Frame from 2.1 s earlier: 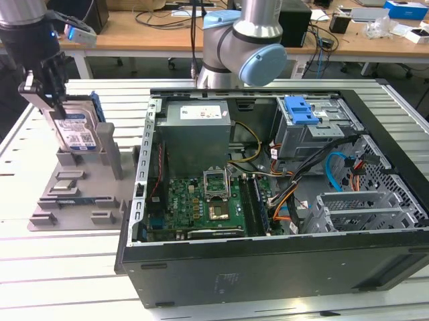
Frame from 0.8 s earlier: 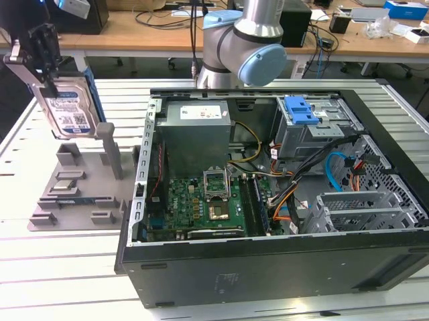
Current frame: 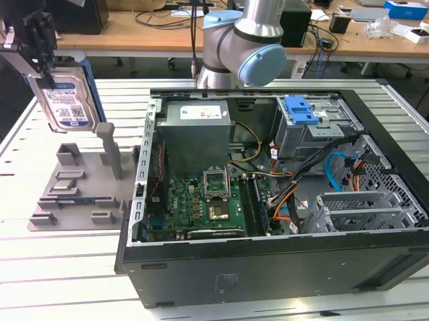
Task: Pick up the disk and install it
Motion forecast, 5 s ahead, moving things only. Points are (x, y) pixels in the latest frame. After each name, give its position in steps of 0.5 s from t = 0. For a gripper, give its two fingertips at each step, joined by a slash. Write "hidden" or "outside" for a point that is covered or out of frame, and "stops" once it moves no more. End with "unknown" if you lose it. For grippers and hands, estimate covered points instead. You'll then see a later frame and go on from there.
hard disk in blue caddy: (66, 98) (64, 92) (62, 86) (60, 79) (58, 73) (56, 64) (53, 55) (50, 46) (47, 39) (45, 33) (43, 28)
gripper: (53, 78)/(48, 86) (51, 72)/(46, 81) (48, 65)/(43, 73) (46, 57)/(40, 65) (43, 51)/(37, 59) (40, 42)/(34, 49) (37, 34)/(31, 42) (33, 21)/(26, 28) (30, 12)/(22, 20) (27, 6)/(20, 13) outside/(17, 5)

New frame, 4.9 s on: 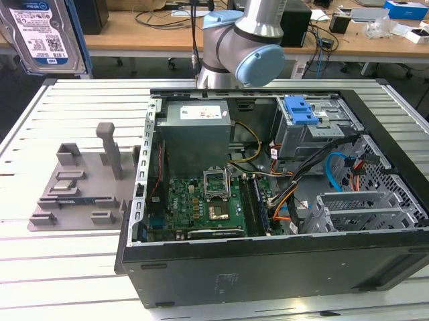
hard disk in blue caddy: (43, 28) (45, 25) (47, 22) (49, 20) (51, 17) (63, 17) (77, 17) (90, 17) (107, 17) (124, 17) (142, 17)
gripper: (25, 1)/(18, 8) outside outside outside outside outside outside outside outside outside outside

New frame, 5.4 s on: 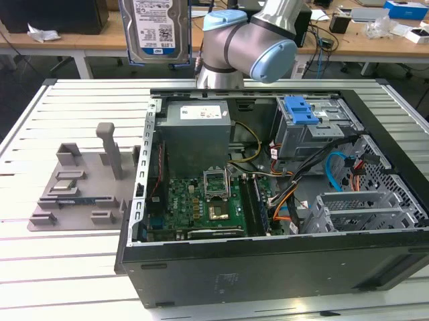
hard disk in blue caddy: (156, 17) (169, 17) (183, 17) (197, 17) (203, 19) (207, 22) (210, 26) (214, 29) (215, 34) (216, 39) (217, 44)
gripper: outside outside outside outside outside outside/(202, 1) outside/(202, 4) (203, 2)/(203, 9) (203, 6)/(204, 14) (204, 12)/(205, 20) (205, 17)/(206, 26)

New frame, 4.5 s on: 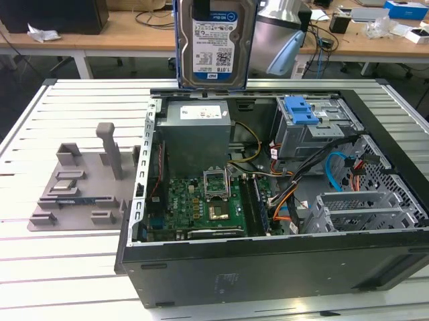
hard disk in blue caddy: (216, 39) (217, 44) (218, 48) (219, 52) (219, 56) (220, 60) (221, 64) (222, 67) (222, 70) (223, 73) (223, 76)
gripper: (204, 12)/(205, 20) (205, 17)/(206, 26) (206, 21)/(206, 30) (206, 25)/(207, 35) (206, 28)/(207, 37) (207, 32)/(208, 42) (208, 37)/(208, 48) (208, 41)/(209, 52) (208, 44)/(209, 55) (209, 47)/(210, 58) (209, 50)/(210, 62)

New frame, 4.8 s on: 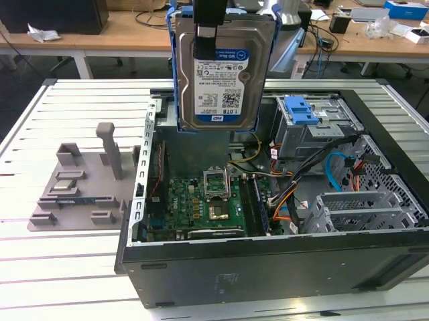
hard disk in blue caddy: (223, 75) (224, 78) (224, 81) (224, 83) (225, 86) (225, 89) (226, 91) (226, 95) (227, 100) (229, 105) (233, 109)
gripper: (209, 49)/(210, 61) (209, 52)/(210, 64) (210, 54)/(211, 67) (210, 57)/(211, 70) (210, 60)/(211, 73) (210, 62)/(211, 76) (211, 65)/(212, 79) (211, 68)/(212, 82) (211, 73)/(213, 87) (212, 79)/(214, 94) (213, 85)/(214, 101)

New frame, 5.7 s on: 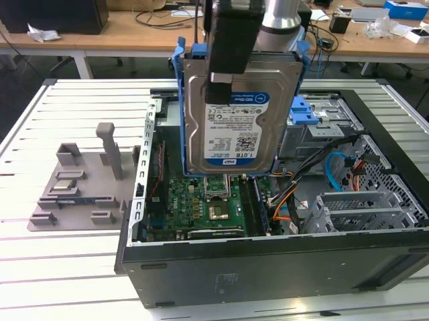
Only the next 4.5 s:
hard disk in blue caddy: (238, 116) (252, 116) (267, 116) (284, 116) (291, 116) (300, 116) (309, 116) (319, 116) (329, 116) (337, 116)
gripper: (223, 88)/(225, 105) (237, 88)/(240, 105) (253, 89)/(257, 105) (266, 89)/(271, 105) (274, 89)/(280, 105) (281, 89)/(287, 105) (293, 89)/(300, 105) (305, 89)/(312, 105) (315, 89)/(323, 105) (322, 89)/(331, 106)

